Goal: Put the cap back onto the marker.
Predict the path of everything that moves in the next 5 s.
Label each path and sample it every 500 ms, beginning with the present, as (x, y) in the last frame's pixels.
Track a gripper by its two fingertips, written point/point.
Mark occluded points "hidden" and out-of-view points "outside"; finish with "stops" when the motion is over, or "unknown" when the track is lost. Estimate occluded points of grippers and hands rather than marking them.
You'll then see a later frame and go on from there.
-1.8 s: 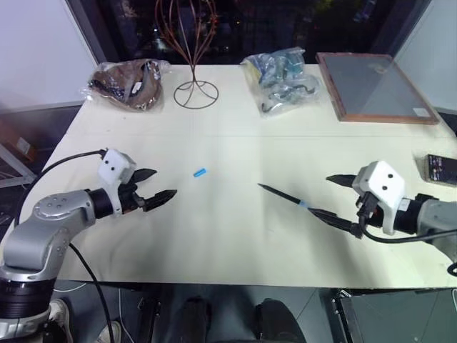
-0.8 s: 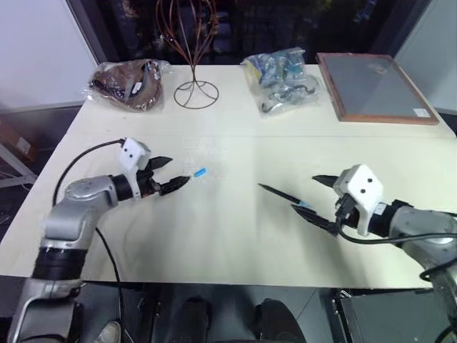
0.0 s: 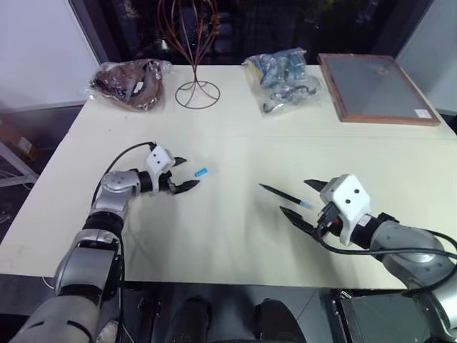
blue marker cap: (201, 172) (201, 172) (201, 172) (202, 173) (202, 167) (200, 169) (198, 173) (198, 170) (206, 174) (215, 178) (217, 181)
black marker with blue end: (285, 196) (285, 196) (285, 196) (285, 196) (285, 196) (285, 196) (285, 196) (282, 197) (284, 185) (274, 181) (264, 185)
left gripper: (187, 160)/(201, 180) (191, 159)/(205, 179) (199, 165)/(206, 178) (203, 170)/(206, 176) (204, 165)/(205, 170) (203, 167)/(204, 172) (201, 170)/(202, 176) (201, 167)/(202, 173) (209, 171)/(210, 177) (217, 175)/(218, 181) (219, 177)/(220, 184)
right gripper: (303, 181)/(279, 207) (303, 180)/(279, 206) (303, 181)/(279, 206) (303, 182)/(279, 207) (299, 178)/(277, 201) (293, 181)/(276, 202) (290, 182)/(276, 204) (283, 191)/(277, 202) (284, 183)/(282, 187) (275, 179)/(274, 184) (265, 182)/(264, 188)

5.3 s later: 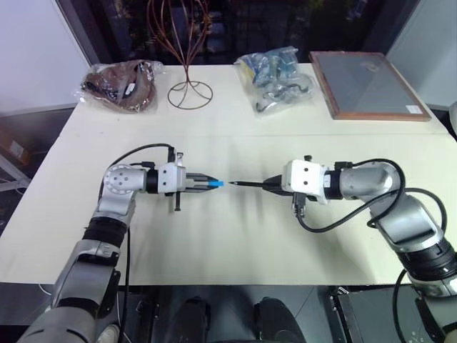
black marker with blue end: (261, 185) (259, 187) (258, 189) (258, 188) (258, 189) (258, 189) (257, 190) (255, 189) (252, 190) stops
right gripper: (263, 182)/(262, 188) (260, 184)/(259, 190) (259, 185)/(258, 191) (260, 185)/(259, 191) (260, 186)/(259, 192) (259, 186)/(259, 193) (258, 186)/(257, 193) stops

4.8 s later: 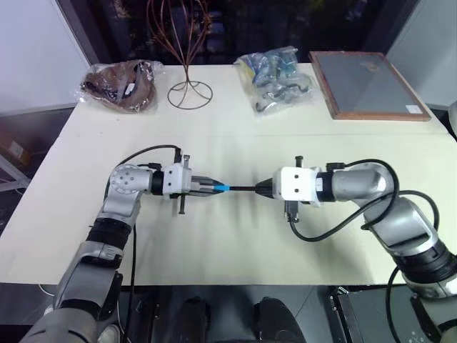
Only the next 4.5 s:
blue marker cap: (221, 188) (221, 189) (221, 189) (220, 192) (229, 189) (253, 177) (277, 166) (305, 172) (314, 175) (319, 177)
black marker with blue end: (251, 189) (251, 189) (249, 189) (248, 192) (256, 191) (277, 185) (297, 179) (320, 188) (328, 194) (333, 196)
left gripper: (224, 184)/(224, 191) (224, 185)/(224, 192) (224, 186)/(224, 192) (223, 189)/(223, 195) (218, 185)/(221, 195) (207, 172)/(215, 191) (196, 159)/(210, 187) (191, 158)/(208, 185) (192, 162)/(208, 190) (218, 164)/(226, 196)
right gripper: (255, 185)/(255, 192) (254, 185)/(254, 192) (252, 186)/(252, 192) (251, 189)/(251, 195) (259, 188)/(258, 194) (280, 184)/(278, 189) (301, 179)/(297, 183) (323, 188)/(319, 191) (339, 191)/(321, 201) (348, 185)/(325, 209)

